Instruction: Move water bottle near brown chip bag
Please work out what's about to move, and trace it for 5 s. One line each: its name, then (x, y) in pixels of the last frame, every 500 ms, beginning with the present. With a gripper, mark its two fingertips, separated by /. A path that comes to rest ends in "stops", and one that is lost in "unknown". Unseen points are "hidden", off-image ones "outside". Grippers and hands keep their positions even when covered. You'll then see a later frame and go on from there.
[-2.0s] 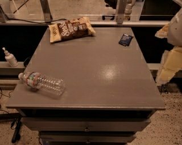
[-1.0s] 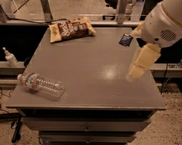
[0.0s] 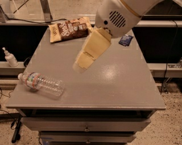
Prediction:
clear plastic water bottle: (42, 83) (42, 83) (42, 84) (42, 84) (42, 84) (42, 83) (42, 84) (42, 84) (44, 81) (47, 78) (50, 74)
robot gripper with yellow fingers: (77, 70)/(97, 29) (74, 74)/(91, 34) (64, 84)/(81, 47) (52, 86)/(68, 53) (42, 90)/(58, 58) (35, 92)/(50, 63) (28, 94)/(45, 66) (22, 97)/(39, 68) (25, 93)/(40, 68) (33, 87)/(43, 68) (41, 80)/(46, 67)

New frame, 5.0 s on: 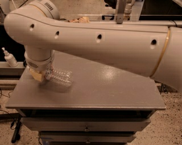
clear plastic water bottle: (50, 74) (56, 63) (61, 53) (64, 45) (70, 40) (72, 41) (74, 42) (84, 43) (90, 47) (92, 54) (94, 59)
robot gripper with yellow fingers: (41, 80)/(46, 67) (45, 67)/(51, 54) (49, 53)/(56, 42) (51, 44)/(60, 33) (57, 38)/(64, 29) (61, 40)/(67, 30) (64, 41)/(70, 32) (75, 42)/(81, 32) (82, 46)/(88, 36) (84, 54)/(91, 44) (86, 58)/(93, 48)

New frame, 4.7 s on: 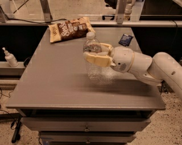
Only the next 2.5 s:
clear plastic water bottle: (93, 57) (95, 60) (96, 61) (97, 62) stops
robot gripper with yellow fingers: (85, 56)/(92, 46) (87, 59)/(94, 49) (88, 62)/(96, 52) (90, 68)/(99, 52) (95, 79)/(105, 48) (113, 73)/(120, 42)

